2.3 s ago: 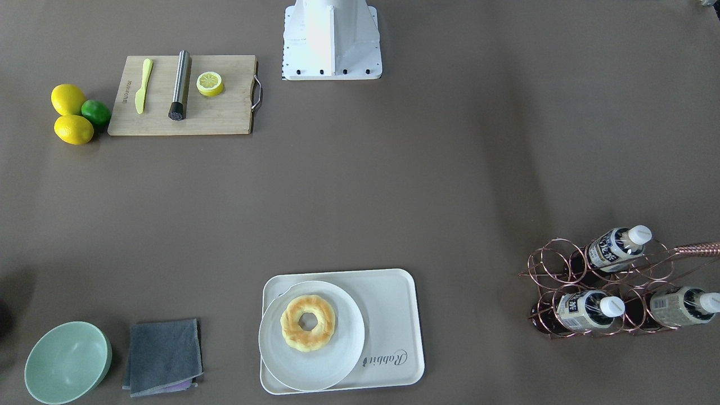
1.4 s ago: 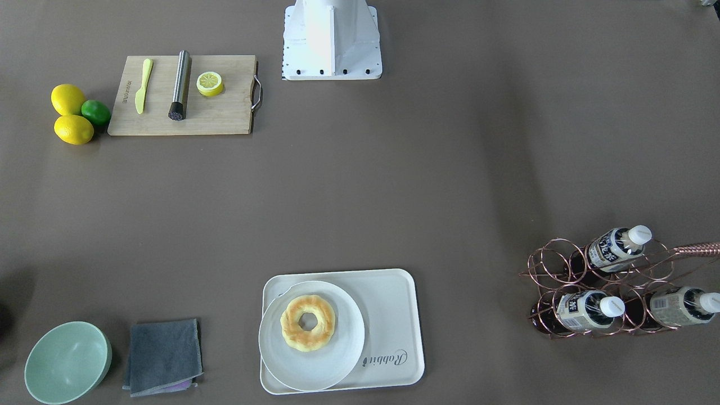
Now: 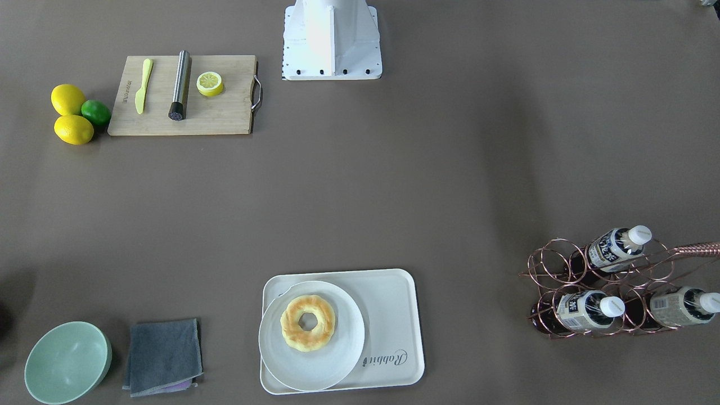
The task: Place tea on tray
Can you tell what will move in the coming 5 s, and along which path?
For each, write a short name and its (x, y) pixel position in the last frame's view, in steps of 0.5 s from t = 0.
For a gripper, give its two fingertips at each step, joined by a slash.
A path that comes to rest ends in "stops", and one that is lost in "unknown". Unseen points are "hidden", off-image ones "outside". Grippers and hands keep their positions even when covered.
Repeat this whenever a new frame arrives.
tea bottle with white cap: (606, 252) (606, 252) (606, 252) (606, 252) (606, 252) (606, 252) (606, 252) (608, 251) (610, 250) (600, 233) (583, 205)
robot's left gripper: outside outside/(719, 166) (713, 208)/(663, 197) (694, 220)/(645, 214) (669, 229)/(620, 225) (669, 238)/(622, 235) (660, 244)/(619, 242) (645, 247)/(626, 245) (649, 244)/(630, 242) (681, 237)/(661, 235) outside/(709, 199)

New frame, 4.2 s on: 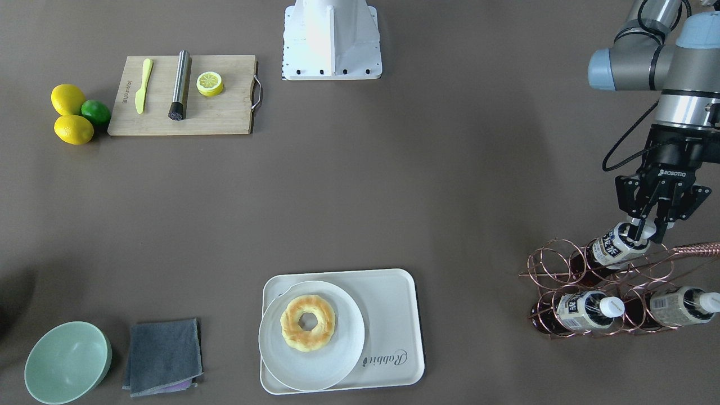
tea bottle with white cap: (611, 250) (594, 222) (577, 194) (524, 171) (387, 160) (357, 163) (335, 165) (338, 167) stops
robot's left gripper: (655, 242)/(636, 240) (707, 228)/(685, 225) (715, 183)/(692, 179) (551, 153)/(529, 145) (393, 146)/(375, 139) (344, 148)/(328, 140) (337, 153)/(321, 146) (340, 157)/(325, 150) (343, 158)/(326, 150) (359, 146)/(315, 124) (444, 160)/(397, 135)
robot's right gripper: outside outside outside outside outside (3, 183)/outside (6, 183)/outside (8, 183)/outside (8, 183)/outside (12, 182)/outside (85, 180)/(31, 215)

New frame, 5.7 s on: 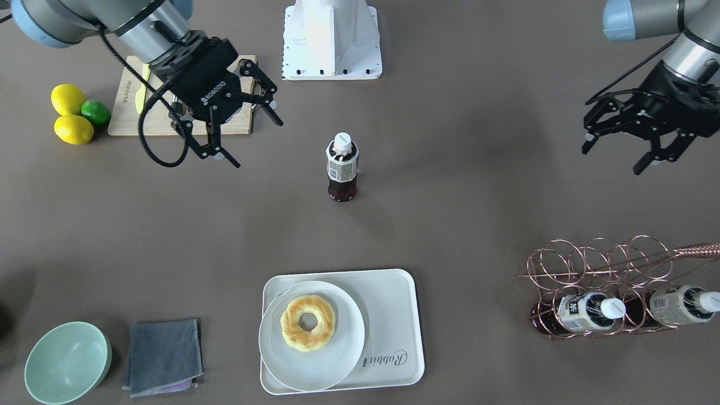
tea bottle with white cap: (342, 169) (342, 169) (342, 169) (342, 169) (342, 170) (348, 179) (362, 199) (380, 235) (393, 280) (393, 306) (393, 312)
robot's left gripper: (629, 171)/(581, 152) (713, 155)/(666, 137) outside/(684, 133) outside/(685, 133) outside/(685, 133) outside/(686, 133) outside/(691, 131) outside outside outside outside
robot's right gripper: (276, 127)/(236, 166) (340, 111)/(306, 144) (355, 114)/(322, 142) (359, 129)/(327, 155) (358, 137)/(333, 157) (356, 145)/(343, 155) (371, 157)/(356, 168) (393, 209)/(376, 220) (420, 270)/(403, 280) (415, 294)/(397, 304) (413, 300)/(396, 310)

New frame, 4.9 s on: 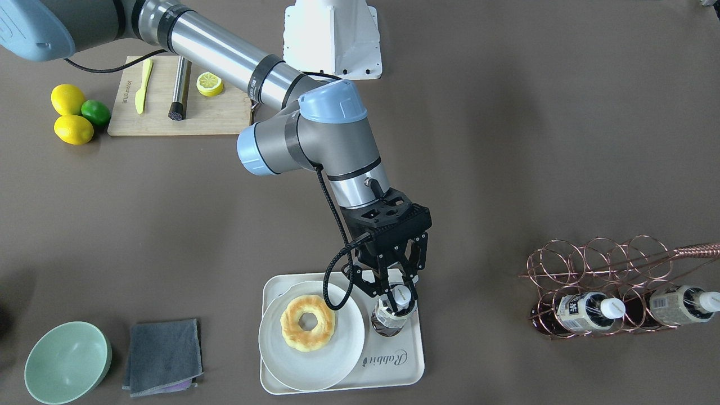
robot's right gripper: (413, 299)/(396, 310) (416, 297)/(394, 311) (417, 288)/(365, 317) (272, 296)/(213, 317) (83, 244)/(24, 256) outside outside outside stops

